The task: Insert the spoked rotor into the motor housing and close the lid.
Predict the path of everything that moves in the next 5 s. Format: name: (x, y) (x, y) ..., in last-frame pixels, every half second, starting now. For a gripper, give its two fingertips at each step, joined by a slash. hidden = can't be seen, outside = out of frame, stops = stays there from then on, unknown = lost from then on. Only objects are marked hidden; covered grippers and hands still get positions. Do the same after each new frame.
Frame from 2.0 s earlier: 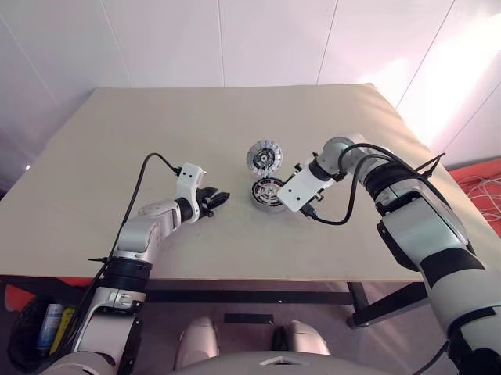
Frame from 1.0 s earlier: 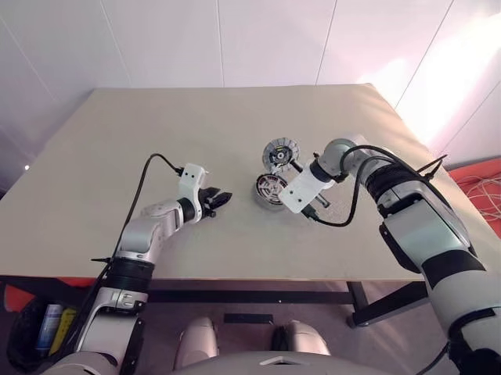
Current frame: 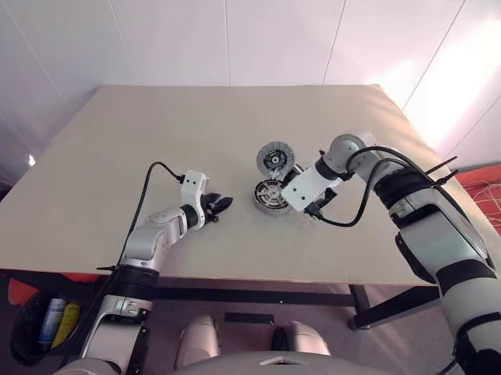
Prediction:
silver motor housing: (272, 198) (272, 198) (272, 198) (273, 198) (272, 198) (272, 195) (272, 194) (267, 189) (255, 192) (248, 196) (242, 206)
spoked rotor: (272, 194) (272, 195) (272, 194) (273, 194) (272, 194) (273, 192) (274, 191) (269, 187) (257, 190) (250, 194) (243, 203)
round grey motor lid: (276, 159) (276, 159) (276, 159) (277, 159) (276, 159) (283, 158) (283, 157) (290, 176) (284, 198) (283, 203) (266, 184)
left gripper: (233, 198)/(222, 195) (233, 198)/(222, 195) (231, 196)/(218, 192) (231, 196)/(218, 192) (231, 195)/(218, 192) (230, 195)/(218, 192) (233, 195)/(221, 192) (231, 196)/(219, 193) (228, 196)/(216, 194) (219, 194)/(207, 193) (214, 193)/(202, 192)
right gripper: (280, 191)/(307, 212) (279, 191)/(308, 214) (283, 193)/(311, 218) (284, 195)/(300, 209) (283, 195)/(294, 204) (283, 195)/(294, 202) (284, 193)/(294, 202) (271, 197)/(274, 204) (252, 203)/(255, 208) (242, 205)/(246, 210) (236, 208)/(240, 213)

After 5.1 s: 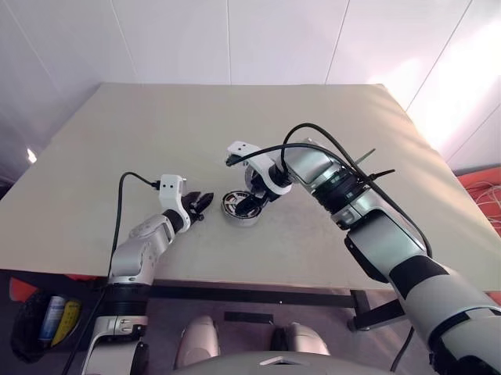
silver motor housing: (241, 209) (242, 210) (243, 211) (242, 211) (241, 211) (241, 211) (242, 209) (244, 207) (248, 206) (252, 204) (245, 204)
spoked rotor: (241, 205) (243, 208) (243, 208) (242, 209) (241, 209) (241, 208) (243, 207) (244, 205) (250, 203) (255, 201) (248, 202)
round grey motor lid: (261, 180) (257, 174) (256, 173) (256, 173) (255, 173) (256, 173) (262, 175) (267, 178) (273, 191) (280, 204) (277, 207)
right gripper: (235, 209)/(239, 214) (241, 201)/(253, 216) (250, 195)/(272, 222) (252, 196)/(279, 228) (253, 201)/(277, 226) (254, 207)/(269, 220) (255, 208)/(267, 218) (255, 209)/(265, 217) (255, 210)/(262, 218) (255, 211)/(259, 218) (246, 210)/(250, 222)

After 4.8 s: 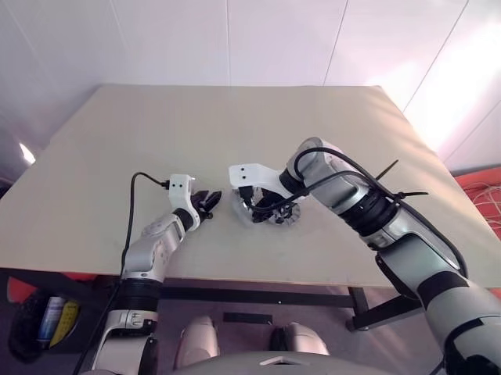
silver motor housing: (249, 205) (240, 204) (233, 203) (236, 203) (237, 203) (236, 204) stops
spoked rotor: (252, 203) (241, 201) (232, 200) (236, 200) (237, 200) (236, 201) (234, 202) hidden hidden hidden hidden
round grey motor lid: (282, 210) (270, 202) (263, 193) (270, 190) (272, 190) (256, 185) (239, 193) (233, 200) stops
left gripper: (222, 191)/(209, 191) (215, 192)/(202, 191) (210, 192)/(196, 191) (216, 190)/(204, 189) (219, 193)/(212, 191) (217, 196)/(210, 194) (198, 197)/(191, 196) (192, 193)/(185, 193) (189, 191)/(182, 191) (189, 188)/(182, 188) (189, 187)/(182, 186)
right gripper: (250, 214)/(254, 222) (239, 205)/(245, 222) (225, 191)/(233, 219) (230, 130)/(221, 159) (302, 182)/(300, 188) (270, 182)/(268, 187) (244, 186)/(242, 190) (228, 194)/(227, 197) (239, 192)/(236, 198) (242, 187)/(232, 205) (241, 181)/(228, 208)

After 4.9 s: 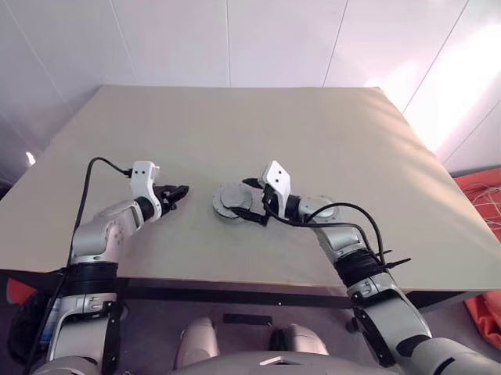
right gripper: (242, 180)/(228, 208) (239, 183)/(226, 208) (236, 185)/(225, 208) (234, 187)/(223, 208) (232, 187)/(223, 209) (233, 187)/(223, 208) (233, 187)/(223, 206) (234, 187)/(225, 208) (235, 182)/(225, 203) (237, 184)/(228, 205) (240, 186)/(230, 207)

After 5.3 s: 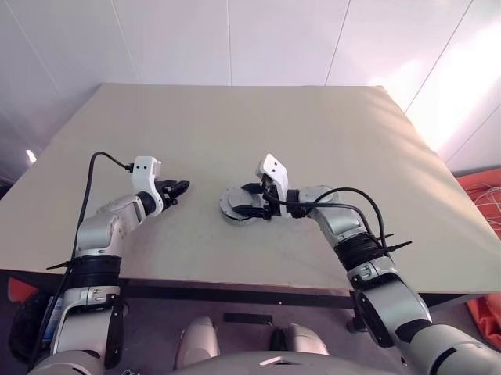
left gripper: (189, 182)/(182, 181) (189, 182)/(182, 181) (189, 182)/(182, 181) (189, 182)/(182, 181) (189, 182)/(182, 181) (189, 182)/(181, 181) (198, 177)/(191, 176) (241, 158)/(235, 156) (245, 180)/(240, 177) (243, 195)/(239, 192) (239, 193)/(234, 189)

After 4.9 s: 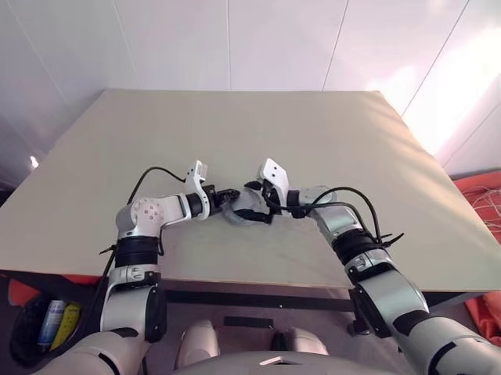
left gripper: (240, 194)/(235, 190) (236, 191)/(231, 187) (234, 184)/(229, 181) (232, 187)/(227, 184) (232, 184)/(228, 181) (240, 177)/(234, 173) (250, 204)/(245, 201) (251, 204)/(247, 200) (250, 202)/(245, 198) (245, 200)/(240, 196) (243, 198)/(238, 195)
right gripper: (243, 185)/(234, 212) (248, 188)/(236, 213) (254, 180)/(244, 203) (254, 179)/(244, 201) (254, 179)/(244, 201) (254, 178)/(244, 200) (264, 176)/(252, 197) (279, 164)/(265, 180) (274, 193)/(269, 199) (259, 194)/(258, 196) (250, 199)/(249, 202)

